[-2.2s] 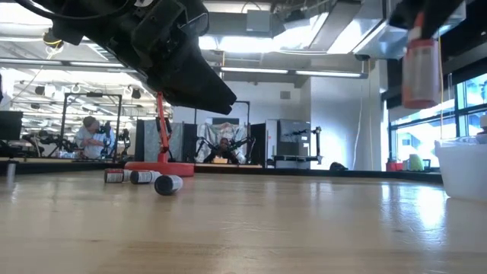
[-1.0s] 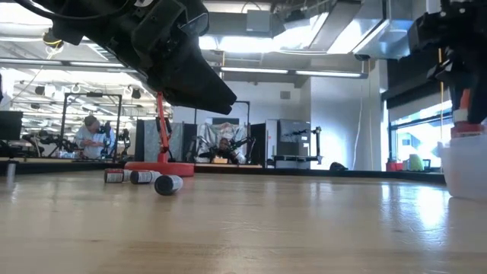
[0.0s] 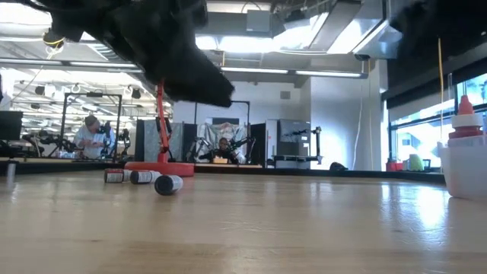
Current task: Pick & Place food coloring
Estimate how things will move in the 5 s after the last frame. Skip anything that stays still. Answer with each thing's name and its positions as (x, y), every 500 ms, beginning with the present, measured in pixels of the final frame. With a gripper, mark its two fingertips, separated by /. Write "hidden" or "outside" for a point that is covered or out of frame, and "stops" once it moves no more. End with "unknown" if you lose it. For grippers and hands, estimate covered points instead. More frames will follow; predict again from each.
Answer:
robot's left gripper: (232, 103)/(233, 91) (134, 49)/(123, 9) (103, 15)/outside (108, 17)/outside (108, 37)/outside outside/(7, 64) outside outside outside outside outside
robot's right gripper: (409, 58)/(397, 64) (350, 13)/(335, 22) (338, 52)/(327, 57) (336, 47)/(325, 52) stops

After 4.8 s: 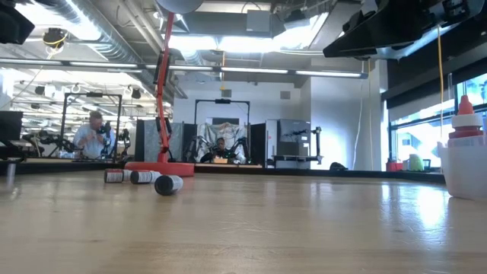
yellow food coloring squeeze bottle: hidden hidden hidden hidden (223, 98) (239, 111) (266, 131) (287, 148) stops
robot's left gripper: outside outside outside outside/(6, 79) (188, 68)/(197, 56) (236, 109)/(244, 103) (281, 123)/(290, 118) (282, 130)/(296, 122) (276, 100)/(289, 89) (217, 68)/(220, 69) (201, 39)/(200, 23)
robot's right gripper: (337, 47)/(325, 53) (337, 47)/(325, 53) (337, 47)/(325, 53) (337, 48)/(325, 52) (336, 46)/(325, 52) (342, 59)/(330, 64) (361, 93)/(349, 95) (362, 94)/(349, 96) (362, 95)/(350, 96) (359, 86)/(347, 90) (334, 43)/(322, 51)

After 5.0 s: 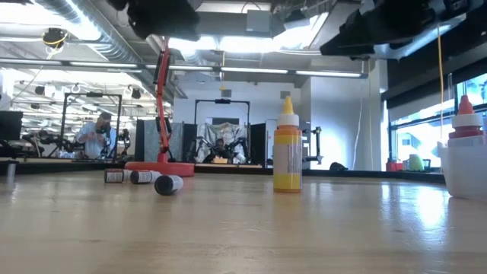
yellow food coloring squeeze bottle: (288, 148) (288, 148) (288, 148) (288, 148) (288, 148) (288, 148) (290, 147) (359, 90) hidden hidden hidden
robot's left gripper: (201, 39)/(200, 23) (171, 41)/(167, 28) (165, 40)/(157, 23) (156, 33)/(138, 10) (158, 34)/(142, 13) (162, 37)/(149, 19) stops
robot's right gripper: (334, 43)/(322, 51) (303, 74)/(295, 79) (275, 79)/(268, 83) (278, 85)/(268, 89) (282, 96)/(275, 102) (286, 123)/(278, 126) (288, 127)/(285, 128) (335, 58)/(330, 66) outside/(480, 29) outside outside

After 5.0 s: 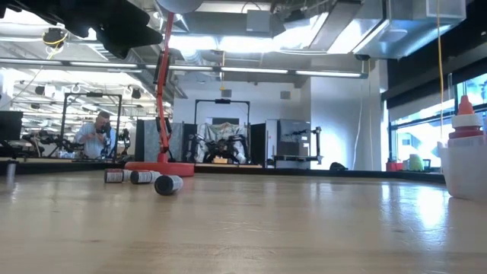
robot's left gripper: (163, 37)/(150, 20) (163, 37)/(150, 20) (165, 40)/(156, 25) (165, 40)/(156, 25) (165, 40)/(156, 25) (165, 40)/(156, 25) (165, 40)/(156, 25) (165, 40)/(156, 25) (165, 40)/(155, 25) (165, 40)/(155, 24) (168, 31)/(159, 10)
robot's right gripper: outside outside outside outside outside outside outside outside outside outside/(440, 2) outside

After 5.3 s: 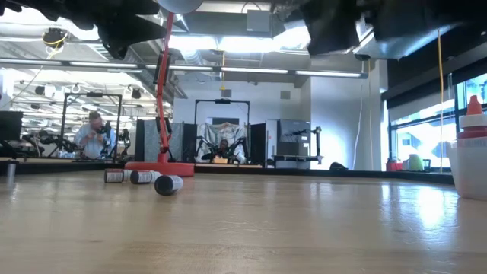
small dark food coloring bottle: (169, 184) (169, 184) (169, 184) (169, 184) (169, 184) (169, 184) (169, 184) (169, 184) (176, 176) (219, 138) (275, 91)
robot's left gripper: (168, 31)/(160, 10) (168, 33)/(161, 11) (190, 32)/outside (174, 118)/(199, 102) (162, 178)/(195, 175) (157, 191)/(189, 191) (159, 191)/(190, 191) (160, 192)/(180, 192) (166, 192)/(172, 194) (234, 140)/(238, 138) (281, 104)/(288, 96)
robot's right gripper: (368, 35)/(311, 50) (358, 19)/(311, 36) (359, 31)/(314, 48) (361, 38)/(315, 54) (363, 43)/(318, 58) (365, 45)/(319, 60) (365, 46)/(319, 61) (365, 46)/(319, 61) (365, 46)/(319, 61) (354, 23)/(310, 41) (318, 41)/(289, 52)

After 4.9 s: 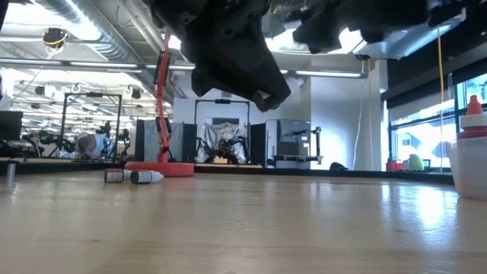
small dark food coloring bottle: (272, 94) (289, 75) (296, 66) (308, 70) (327, 78) (469, 97) hidden hidden hidden hidden hidden
robot's left gripper: (280, 104)/(287, 97) (295, 90)/(304, 79) (306, 77)/(314, 65) (306, 76)/(315, 63) (278, 103)/(294, 76) (255, 123)/(267, 106) (256, 122)/(269, 108) (241, 134)/(250, 123) (181, 155)/(197, 160) (153, 167)/(172, 175) (149, 180)/(162, 185)
robot's right gripper: (334, 18)/(296, 34) (317, 59)/(292, 68) (313, 60)/(299, 65) (311, 60)/(305, 62) (321, 70)/(316, 72) outside outside outside outside outside outside

